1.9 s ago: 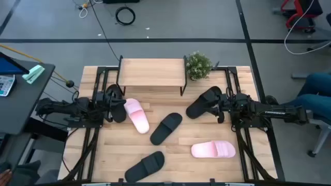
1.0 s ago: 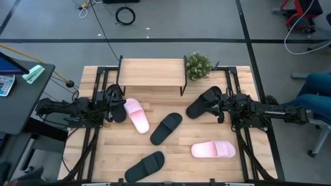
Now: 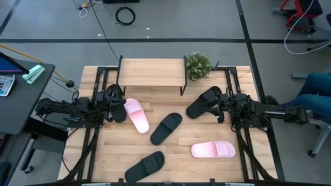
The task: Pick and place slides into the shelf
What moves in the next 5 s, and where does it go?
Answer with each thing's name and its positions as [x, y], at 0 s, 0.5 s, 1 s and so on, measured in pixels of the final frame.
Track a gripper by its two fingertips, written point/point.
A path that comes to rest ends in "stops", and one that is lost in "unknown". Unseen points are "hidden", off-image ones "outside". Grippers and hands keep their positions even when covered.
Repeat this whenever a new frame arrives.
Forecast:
robot's left gripper: [127, 101]/[127, 102] [127, 101]/[127, 102] [127, 101]/[127, 102] [127, 101]/[127, 102] [127, 101]/[127, 102] [127, 101]/[127, 102] [127, 101]/[127, 102] [124, 99]/[124, 100] [124, 99]/[124, 99] [123, 96]/[123, 98] [135, 104]/[136, 107]

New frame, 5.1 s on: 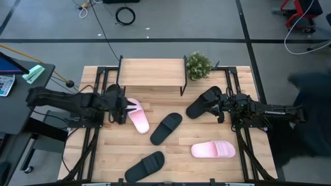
robot's left gripper: [137, 105]/[137, 109] [138, 108]/[139, 113] [140, 112]/[141, 117] [140, 113]/[140, 119] [140, 113]/[140, 119] [140, 114]/[140, 118] [140, 114]/[140, 118] [140, 111]/[140, 116] [146, 117]/[145, 123] [159, 125]/[157, 130] [168, 122]/[166, 127]
robot's right gripper: [203, 109]/[202, 104] [203, 109]/[202, 104] [203, 109]/[202, 104] [203, 106]/[202, 103] [222, 106]/[218, 99] [226, 109]/[223, 102] [225, 109]/[222, 102] [216, 104]/[214, 96] [174, 114]/[174, 108] [184, 115]/[187, 110] [182, 113]/[186, 108]

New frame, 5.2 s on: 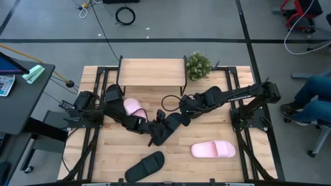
black slide sandal: [167, 129] [165, 119] [148, 107] [137, 87] [128, 70] [129, 71] [130, 71] [128, 72] stops
robot's left gripper: [170, 120]/[168, 124] [166, 113]/[166, 114] [147, 100]/[147, 100] [133, 72]/[134, 72] [125, 62]/[126, 63] [125, 62]/[125, 62] [129, 63]/[129, 63] [124, 64]/[124, 64] [123, 64]/[125, 67] [127, 65]/[129, 71] [132, 76]/[135, 82]
robot's right gripper: [182, 113]/[186, 109] [182, 115]/[186, 110] [183, 118]/[186, 113] [183, 118]/[186, 113] [183, 118]/[186, 113] [183, 118]/[186, 113] [183, 118]/[186, 113] [183, 118]/[186, 113] [183, 118]/[186, 113] [170, 116]/[173, 111] [167, 122]/[169, 116]

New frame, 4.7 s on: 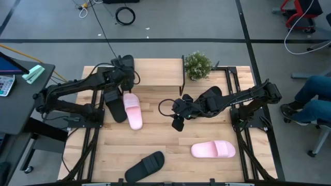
black slide sandal: [145, 167] [145, 167] [145, 167] [145, 167] [145, 167] [145, 167] [145, 167] [143, 168] [141, 170] [152, 138] [157, 108]
robot's left gripper: [127, 67]/[129, 73] [136, 89]/[137, 95] [136, 137]/[133, 143] [145, 149]/[141, 154] [147, 157]/[144, 162] [147, 157]/[145, 163] [147, 157]/[145, 163] [147, 157]/[145, 162] [140, 153]/[139, 157] [134, 146]/[134, 147] [136, 144]/[136, 144]
robot's right gripper: [169, 116]/[172, 110] [163, 137]/[164, 131] [162, 160]/[162, 155] [161, 165]/[161, 161] [162, 164]/[162, 160] [162, 163]/[162, 158] [159, 163]/[159, 158] [153, 169]/[153, 165] [151, 167]/[151, 166] [163, 151]/[163, 151] [169, 93]/[169, 93]

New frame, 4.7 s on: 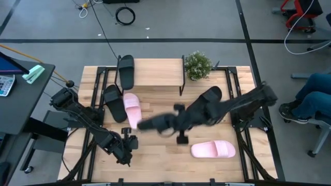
black slide sandal: [158, 122] [157, 99] [156, 75] [158, 70] [161, 70] [162, 72] [161, 72] [161, 72] [163, 71] [162, 68] [157, 66]
robot's left gripper: [135, 146]/[135, 146] [138, 140]/[138, 141] [144, 123]/[144, 124] [145, 110]/[146, 112] [145, 104]/[146, 107] [152, 86]/[153, 91] [156, 77]/[155, 83] [157, 70]/[156, 75] [167, 69]/[165, 73] [171, 64]/[170, 67] [154, 57]/[154, 57]
robot's right gripper: [168, 125]/[168, 125] [168, 87]/[168, 87] [168, 73]/[168, 73] [170, 70]/[170, 69] [172, 73]/[173, 69] [173, 77]/[173, 74] [175, 95]/[175, 91] [176, 107]/[176, 103] [193, 99]/[192, 93] [195, 103]/[194, 98] [195, 104]/[194, 98]

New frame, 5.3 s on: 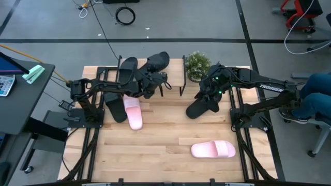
black slide sandal: [153, 66] [157, 65] [161, 65] [160, 64] [163, 71] stops
robot's left gripper: [154, 61]/[154, 61] [150, 56]/[150, 56] [155, 64]/[155, 65] [155, 62]/[155, 62] [158, 66]/[160, 68] [160, 61]/[165, 66] [158, 38]/[162, 44] [172, 57]/[173, 65] [158, 85]/[158, 91] [157, 90]/[157, 95] [154, 86]/[154, 90]
robot's right gripper: [195, 103]/[194, 98] [195, 103]/[194, 98] [195, 103]/[194, 98] [195, 103]/[194, 98] [195, 103]/[194, 98] [192, 106]/[190, 101] [179, 92]/[179, 87] [175, 68]/[176, 64] [175, 74]/[176, 71] [173, 63]/[174, 60] [172, 67]/[173, 64]

